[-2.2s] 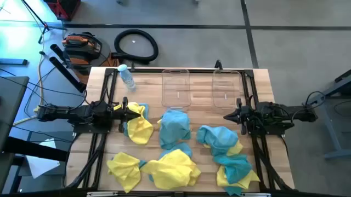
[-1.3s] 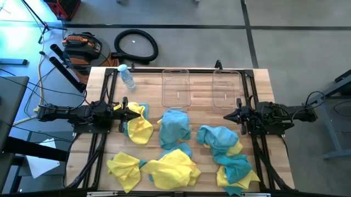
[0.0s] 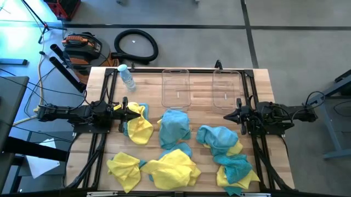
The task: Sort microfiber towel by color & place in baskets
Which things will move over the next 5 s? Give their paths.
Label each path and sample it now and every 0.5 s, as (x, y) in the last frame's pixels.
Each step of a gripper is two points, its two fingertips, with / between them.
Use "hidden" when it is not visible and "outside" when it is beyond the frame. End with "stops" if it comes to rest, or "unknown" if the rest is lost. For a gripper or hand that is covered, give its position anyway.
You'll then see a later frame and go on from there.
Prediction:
light blue towel: (218, 138) (218, 138) (218, 138) (218, 138) (218, 138) (218, 138) (218, 138) (218, 138) (217, 137) (216, 134) (214, 130)
yellow towel: (224, 146) (224, 146) (224, 146) (224, 146) (224, 146) (224, 146) (224, 146) (224, 146) (225, 146) (223, 144) (219, 141)
robot's right gripper: (224, 118)/(224, 118) (224, 118)/(224, 118) (224, 118)/(224, 118) (224, 118)/(224, 118) (224, 112)/(224, 112) (215, 105)/(215, 105) (213, 112)/(213, 112) (217, 133)/(219, 132) (217, 147)/(223, 141) (219, 145)/(221, 143) (219, 134)/(220, 134)

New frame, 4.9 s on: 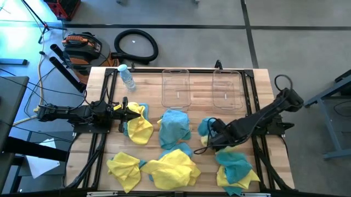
light blue towel: (214, 131) (212, 125) (212, 133) (210, 135) (209, 137) (211, 131) (221, 105) (234, 91) (228, 91) (225, 92) (225, 91)
yellow towel: (220, 142) (215, 138) (217, 144) stops
robot's right gripper: (220, 137)/(220, 136) (218, 133)/(219, 133) (216, 141)/(218, 140) (214, 143)/(216, 142) (215, 142)/(218, 140) (218, 133)/(218, 132) (228, 93)/(228, 93) (236, 79)/(236, 79) (229, 86)/(229, 86) (230, 87)/(234, 87) (232, 95)/(233, 95)

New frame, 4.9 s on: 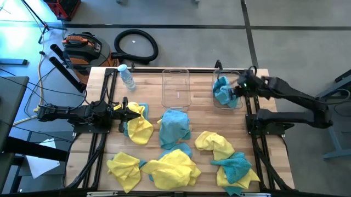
yellow towel: (139, 124) (139, 124) (139, 124) (139, 124) (139, 124) (139, 125) (139, 126) (140, 123) (144, 110) (155, 92) (172, 76)
robot's left gripper: (141, 116)/(141, 116) (141, 116)/(141, 116) (141, 116)/(141, 116) (139, 109)/(139, 109) (144, 112)/(144, 112) (141, 110)/(142, 112) (131, 113)/(135, 117) (133, 113)/(133, 113) (138, 93)/(138, 93) (159, 72)/(159, 72) (175, 57)/(175, 57)
robot's right gripper: (233, 91)/(236, 90) (213, 111)/(213, 111) (213, 119)/(213, 119) (215, 129)/(215, 129) (214, 126)/(214, 126) stops

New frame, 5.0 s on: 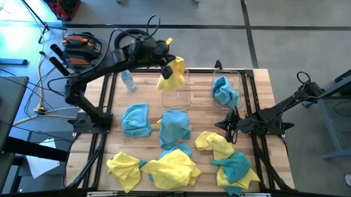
yellow towel: (172, 76) (173, 90) (174, 94) stops
robot's left gripper: (175, 57)/(175, 57) (176, 77)/(176, 77) (176, 86)/(177, 89) (174, 82)/(175, 86) (174, 91)/(175, 96) (174, 87)/(175, 91) (166, 104)/(167, 109) (150, 113)/(151, 119) (150, 114)/(151, 119) stops
robot's right gripper: (214, 125)/(214, 125) (215, 125)/(215, 125) (215, 125)/(215, 125) (215, 125)/(215, 125) (215, 125)/(215, 125) (215, 125)/(215, 125) (214, 123)/(214, 123) (213, 124)/(213, 124) (229, 139)/(229, 139) (241, 159)/(244, 157) (240, 167)/(246, 162)

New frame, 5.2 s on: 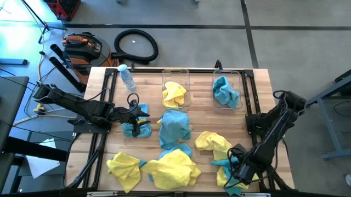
teal towel: (233, 167) (232, 163) (227, 116) (230, 95) (229, 92) stops
robot's left gripper: (150, 116)/(151, 122) (150, 117)/(151, 121) (150, 117)/(151, 121) (150, 116)/(151, 121) (150, 116)/(151, 121) (150, 116)/(151, 121) (150, 116)/(151, 121) (150, 116)/(151, 121) (150, 114)/(151, 119) (145, 118)/(146, 123) (126, 143)/(128, 148)
robot's right gripper: (239, 168)/(245, 163) (238, 155)/(239, 155) (233, 109)/(234, 109) (241, 85)/(241, 85) (235, 84)/(235, 84) (227, 96)/(227, 96) (223, 101)/(223, 101) (222, 101)/(225, 99) (226, 96)/(230, 94) (207, 112)/(209, 108) (206, 122)/(207, 117)

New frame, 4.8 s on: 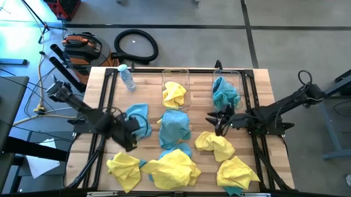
yellow towel: (125, 170) (125, 170) (127, 171) (129, 169) (144, 136) (165, 94) (179, 79) (179, 85) stops
robot's left gripper: (135, 131)/(136, 136) (121, 153)/(124, 157) (123, 162)/(124, 163) (126, 157)/(126, 157) (142, 120)/(142, 120) (162, 78)/(162, 78) (172, 67)/(172, 67) (177, 84)/(177, 84) (175, 90)/(175, 92) (174, 82)/(175, 85) (166, 91)/(167, 96)

